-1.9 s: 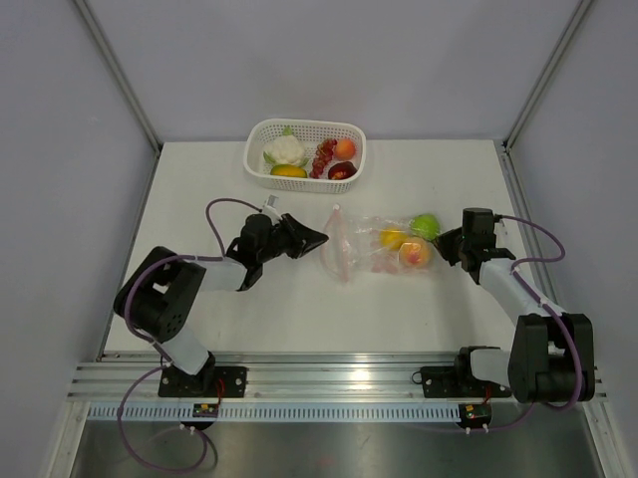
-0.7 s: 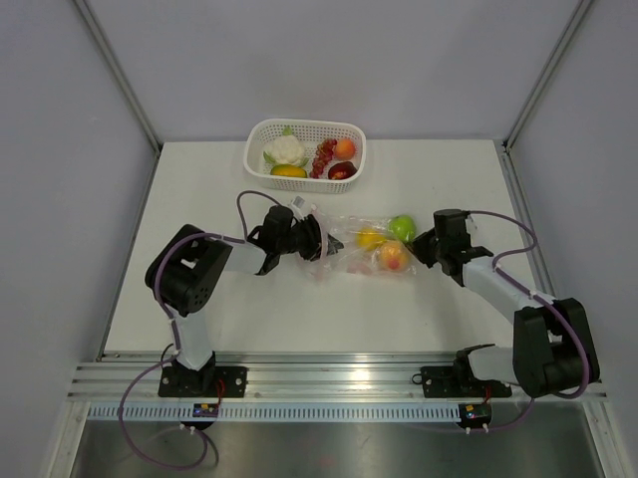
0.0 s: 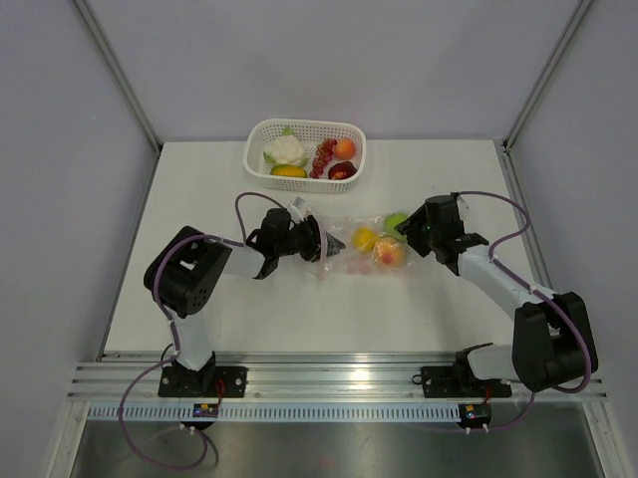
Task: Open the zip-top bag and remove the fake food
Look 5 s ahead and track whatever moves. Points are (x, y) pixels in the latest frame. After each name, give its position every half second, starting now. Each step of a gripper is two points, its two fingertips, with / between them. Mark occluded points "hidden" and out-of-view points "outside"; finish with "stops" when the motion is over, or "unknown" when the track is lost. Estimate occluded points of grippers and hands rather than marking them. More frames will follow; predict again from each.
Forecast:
clear zip-top bag: (359, 244) (355, 249) (354, 251) (354, 251) (354, 250) (355, 247) (349, 244) (337, 242) stops
yellow toy pear: (365, 239) (367, 241) (368, 240) (368, 240) (368, 240) (364, 238) (357, 234) (344, 236) stops
orange toy peach: (390, 252) (392, 254) (394, 255) (395, 255) (394, 255) (384, 251) (376, 246) (360, 252) stops
green toy apple: (397, 225) (396, 225) (396, 225) (396, 225) (396, 225) (394, 224) (386, 220) (372, 223) (370, 226) stops
robot's left gripper: (340, 249)/(344, 245) (321, 243)/(325, 239) (307, 241)/(312, 234) (305, 244)/(306, 244) (315, 251)/(315, 251) (327, 243)/(328, 241) (327, 247)/(332, 242) (327, 247)/(333, 242) (327, 244)/(333, 238) stops
robot's right gripper: (397, 227)/(408, 240) (400, 227)/(412, 239) (401, 229)/(413, 240) (401, 229)/(413, 240) (401, 230)/(412, 241) (393, 229)/(404, 239) (381, 229)/(393, 239) (359, 236)/(373, 243) (365, 221)/(386, 232) (357, 216)/(379, 227) (343, 221)/(362, 231)

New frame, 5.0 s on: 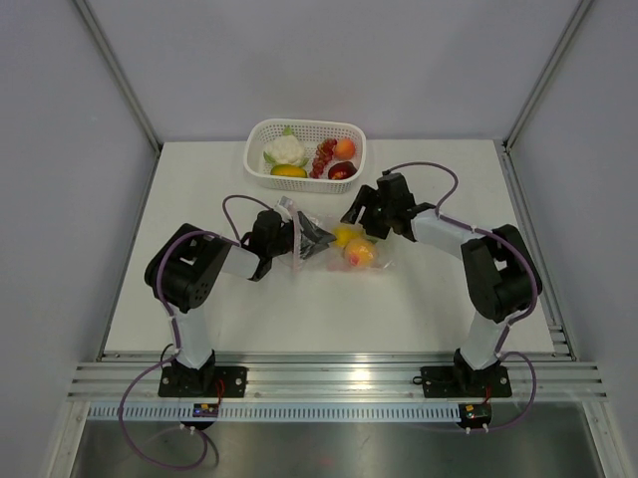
yellow toy pear: (346, 236) (337, 235) (335, 235) (336, 235) (337, 234) (336, 240) stops
robot's right gripper: (343, 221)/(362, 231) (330, 220)/(348, 231) (328, 220)/(345, 230) (331, 211)/(351, 222) (322, 210)/(344, 221) (317, 217)/(339, 229) (316, 219)/(338, 231) (322, 217)/(346, 228) (348, 200)/(376, 213) (364, 231)/(392, 247) (367, 241)/(381, 250)

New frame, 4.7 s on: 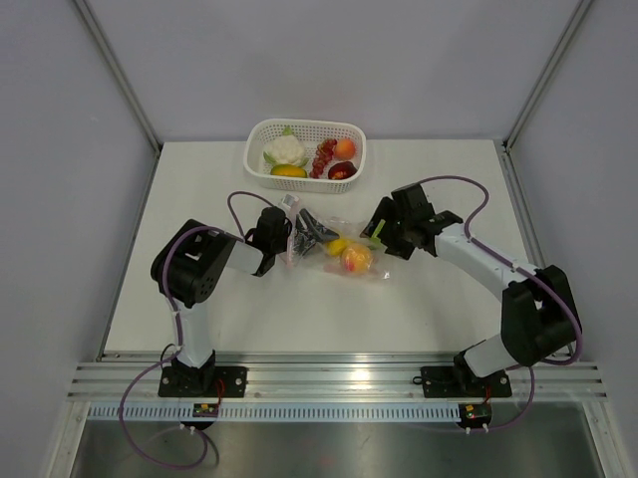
clear zip-top bag: (338, 243) (345, 243) (351, 243) (359, 242) stops
yellow toy pear: (338, 245) (337, 244) (335, 242) (320, 235) (292, 229) (278, 211) (284, 166) (301, 156) (319, 173) stops
orange toy peach: (357, 259) (365, 258) (373, 256) (380, 256) (385, 257) (387, 259) (384, 258) stops
green toy apple: (379, 234) (383, 233) (388, 232) (398, 232) stops
robot's left gripper: (329, 244)/(338, 235) (330, 244)/(338, 236) (325, 243)/(333, 234) (311, 236)/(318, 226) (280, 231)/(290, 221) (267, 212)/(276, 200) (272, 166)/(279, 152) (291, 158)/(299, 145) (303, 163)/(314, 144) (291, 181)/(300, 166) (305, 224)/(307, 220)
robot's right gripper: (363, 235)/(386, 250) (372, 244)/(374, 245) (387, 244)/(387, 244) (405, 241)/(405, 241) (407, 243)/(407, 243) (408, 244)/(408, 244) (405, 246)/(405, 246) stops

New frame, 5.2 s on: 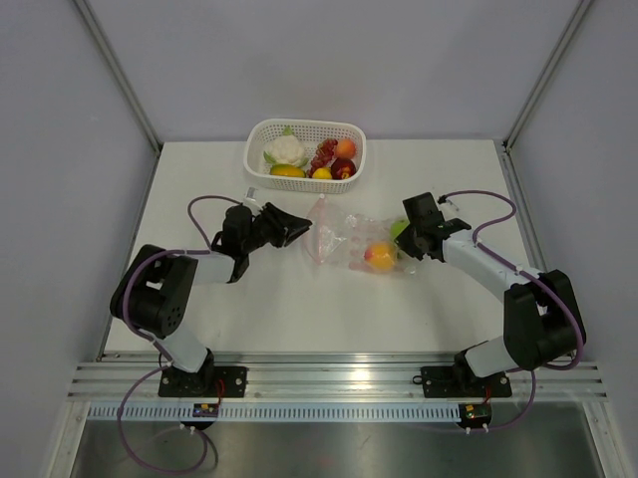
orange toy peach: (380, 256) (375, 257) (370, 257) (368, 258) (366, 258) (364, 259) (362, 258) (360, 257) (363, 257) stops
green toy apple: (403, 232) (396, 231) (389, 230) (388, 231) (388, 232) (387, 233) (387, 233) (386, 233) (388, 234) stops
robot's left gripper: (308, 225)/(310, 221) (327, 239)/(330, 234) (332, 245)/(339, 236) (340, 251)/(347, 242) (341, 252)/(349, 243) (343, 247)/(350, 239) (344, 247)/(351, 239) (344, 250)/(351, 241) (344, 258)/(355, 246) stops
robot's right gripper: (401, 245)/(401, 245) (395, 245)/(395, 245) (388, 249)/(388, 249) (383, 245)/(384, 246) (379, 233)/(394, 247) (370, 244)/(383, 253) (375, 255)/(375, 255) (373, 245)/(373, 245) (377, 239)/(377, 239) (370, 224)/(394, 240) (368, 242)/(391, 259)

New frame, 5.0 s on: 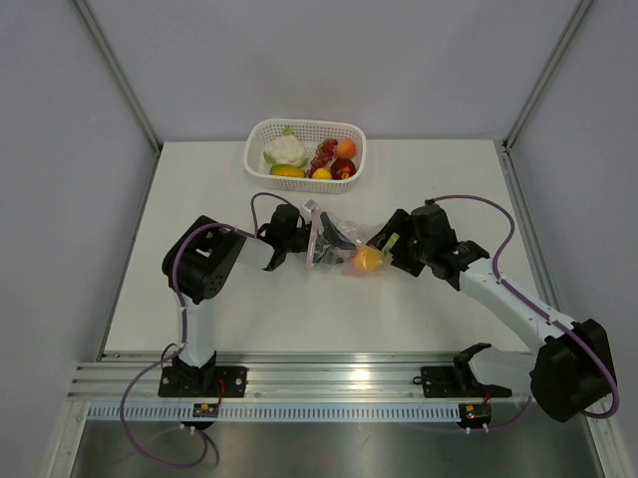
clear zip-top bag: (353, 244) (355, 243) (356, 242) (357, 241) (355, 240) (353, 240) (348, 235) (345, 234) (345, 234) (352, 239) (359, 243)
orange toy peach: (367, 258) (366, 257) (367, 254) (370, 250) (372, 248) (371, 246) (363, 242) (354, 241) (348, 241) (345, 239) (341, 237)
green toy apple: (393, 235) (396, 232) (397, 230) (398, 226) (398, 223) (395, 221) (385, 216) (377, 214) (376, 216) (388, 221) (400, 226)
robot's left gripper: (344, 259)/(355, 246) (344, 258)/(355, 245) (346, 254)/(357, 240) (345, 258)/(357, 244) (345, 259)/(356, 245) (345, 259)/(356, 245) (346, 253)/(357, 240) (345, 253)/(357, 240) (342, 250)/(352, 237) (340, 247)/(349, 235) (336, 246)/(345, 233)
robot's right gripper: (369, 243)/(392, 261) (375, 266)/(396, 287) (380, 268)/(387, 277) (389, 261)/(392, 264) (386, 236)/(406, 258) (380, 237)/(400, 256) (369, 229)/(380, 239) (360, 231)/(368, 239) (356, 235)/(361, 239) (368, 245)/(370, 247) (391, 251)/(391, 251)

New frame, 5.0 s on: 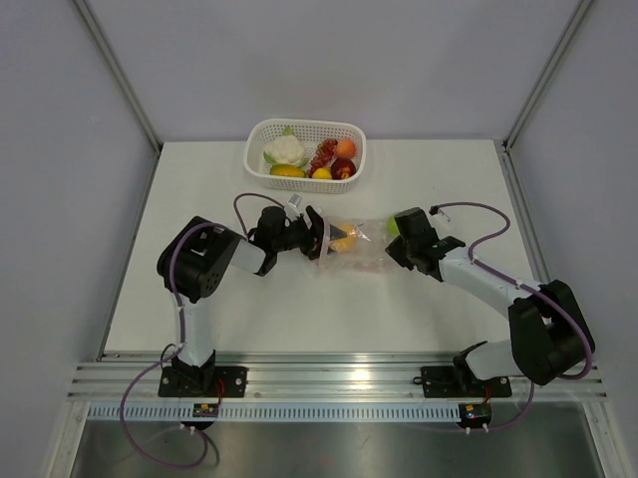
orange toy peach: (342, 237) (322, 230) (302, 222) (293, 191) (294, 151) (296, 146) (301, 154) (308, 159) stops
robot's left gripper: (336, 246)/(345, 233) (317, 239)/(327, 226) (296, 232)/(308, 219) (289, 197)/(301, 183) (287, 159)/(300, 144) (291, 159)/(303, 143) (281, 168)/(298, 148) (281, 197)/(294, 179) (298, 237)/(308, 225) (311, 244)/(315, 238) (299, 242)/(303, 236)

